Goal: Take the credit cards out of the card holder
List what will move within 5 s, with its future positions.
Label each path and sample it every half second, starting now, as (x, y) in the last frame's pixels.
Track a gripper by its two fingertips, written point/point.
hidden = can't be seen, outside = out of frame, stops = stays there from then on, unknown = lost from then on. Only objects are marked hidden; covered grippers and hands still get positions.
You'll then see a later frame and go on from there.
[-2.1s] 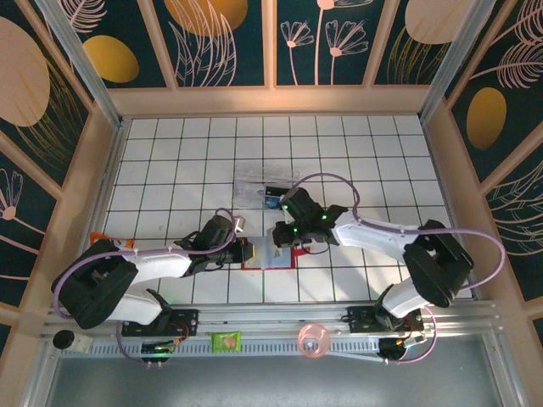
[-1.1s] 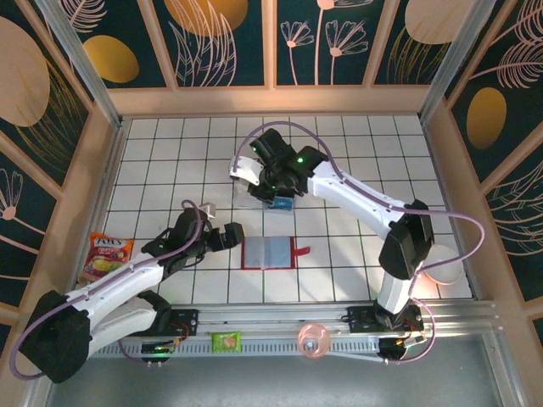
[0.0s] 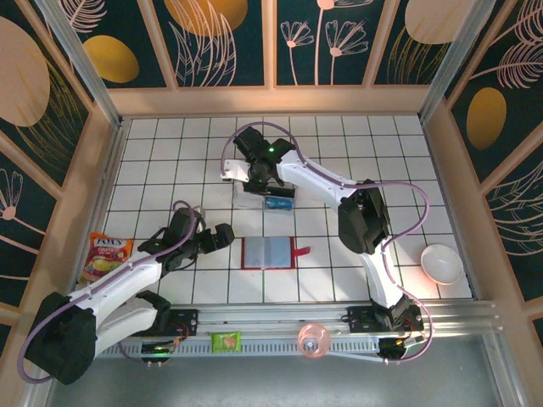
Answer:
robot's left gripper: (206, 236)/(230, 226) (205, 237)/(229, 227) (205, 238)/(229, 229) (205, 238)/(228, 228) (204, 236)/(228, 226) (204, 235)/(226, 224) (202, 236)/(222, 226) (202, 238)/(222, 228) (208, 238)/(224, 230) (229, 240)/(233, 238) (248, 240)/(251, 240)
robot's right gripper: (245, 180)/(245, 180) (246, 182)/(246, 182) (245, 185)/(245, 185) (245, 188)/(246, 182) (233, 172)/(236, 163) (247, 181)/(256, 174) (241, 256)/(247, 250) (242, 261)/(249, 253) (245, 254)/(245, 254) (247, 248)/(247, 248) (250, 248)/(256, 244)

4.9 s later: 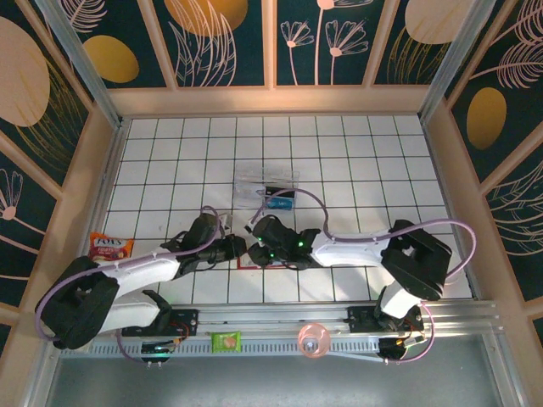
robot's left gripper: (245, 241)/(248, 240) (270, 244)/(275, 243) (280, 250)/(286, 250) (247, 234)/(251, 234) (246, 240)/(249, 239) (242, 242)/(247, 241) (239, 241)/(244, 240) (238, 243)/(242, 242) (237, 242)/(241, 242) (245, 244)/(246, 244) (246, 243)/(246, 243)
robot's right gripper: (248, 249)/(252, 246) (272, 228)/(278, 225) (280, 230)/(286, 228) (269, 245)/(270, 245) (272, 256)/(272, 256) (252, 243)/(260, 241) (246, 244)/(253, 242) (248, 248)/(255, 246) (251, 246)/(259, 243) (252, 238)/(257, 237) (255, 245)/(260, 244)

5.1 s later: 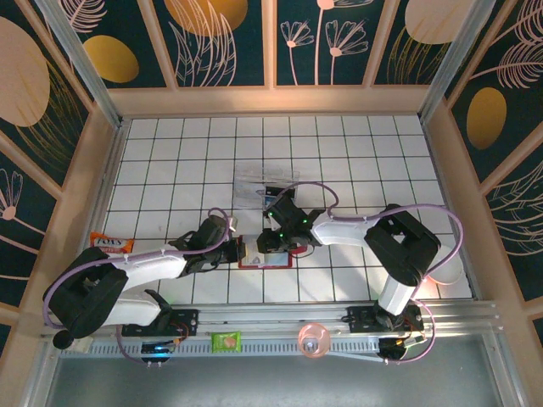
white credit card: (253, 251) (254, 250) (258, 250) (262, 249) (267, 248) (268, 240) (268, 229) (261, 213) (253, 199) (250, 194) (250, 193)
robot's left gripper: (246, 244)/(246, 244) (248, 244)/(248, 244) (248, 244)/(248, 244) (248, 244)/(249, 244) (249, 243)/(249, 243) (250, 243)/(250, 243) (249, 242)/(250, 242) (228, 228)/(247, 225) (213, 237)/(238, 231) (210, 240)/(235, 233) (210, 241)/(235, 234)
robot's right gripper: (257, 246)/(262, 245) (257, 246)/(261, 246) (262, 245)/(262, 245) (276, 243)/(276, 243) (271, 242)/(271, 242) (267, 242)/(269, 242) (268, 229)/(268, 229) (256, 195)/(256, 195) (241, 185)/(241, 185) (243, 179)/(243, 179) (244, 181)/(244, 181)

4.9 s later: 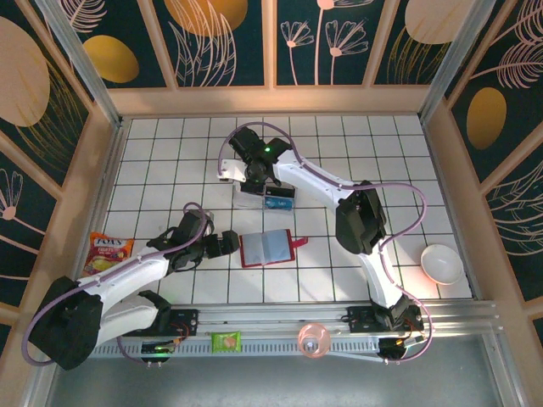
robot's left gripper: (210, 242)/(235, 234) (210, 241)/(235, 234) (210, 241)/(235, 234) (211, 240)/(236, 233) (210, 237)/(235, 229) (203, 231)/(228, 222) (202, 237)/(225, 227) (203, 239)/(226, 229) (213, 238)/(228, 232) (228, 238)/(234, 236) (239, 237)/(245, 236)
robot's right gripper: (243, 180)/(243, 180) (245, 184)/(245, 184) (246, 187)/(246, 187) (243, 189)/(244, 183) (230, 166)/(234, 157) (249, 198)/(256, 192) (244, 257)/(249, 250) (243, 258)/(248, 251) (242, 253)/(242, 253) (243, 250)/(243, 250) (245, 250)/(250, 245)

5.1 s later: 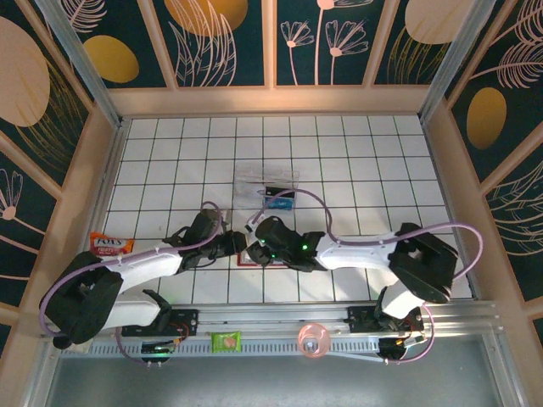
robot's left gripper: (241, 237)/(247, 235) (264, 242)/(270, 242) (271, 243)/(278, 243) (246, 239)/(251, 238) (241, 239)/(248, 238) (239, 236)/(247, 235) (229, 235)/(239, 233) (228, 235)/(238, 233) (233, 237)/(239, 236) (248, 235)/(251, 235) (250, 238)/(250, 238)
robot's right gripper: (247, 246)/(253, 240) (272, 225)/(277, 222) (274, 229)/(276, 229) (268, 249)/(268, 249) (274, 256)/(274, 256) (249, 242)/(255, 239) (253, 245)/(259, 244) (254, 245)/(261, 244) (255, 239)/(260, 237) (258, 241)/(263, 240) (260, 243)/(264, 242)

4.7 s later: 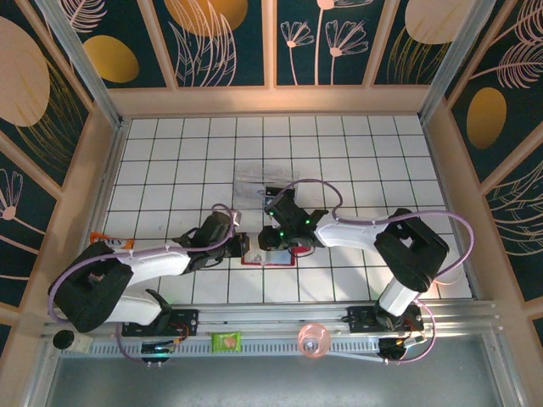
white credit card: (256, 248) (256, 248) (258, 248) (263, 248) (271, 246) (275, 244) (271, 247) stops
robot's left gripper: (249, 236)/(250, 236) (250, 239)/(250, 238) (250, 240)/(250, 240) (250, 240)/(250, 240) (250, 240)/(250, 240) (250, 239)/(250, 239) (251, 239)/(251, 239) (251, 239)/(252, 239) (249, 239)/(251, 239) (257, 241)/(257, 241) (260, 241)/(261, 241)
robot's right gripper: (258, 241)/(262, 240) (263, 244)/(267, 244) (261, 244)/(264, 244) (267, 243)/(267, 243) (278, 240)/(278, 240) (277, 237)/(277, 237) (270, 242)/(274, 241) stops

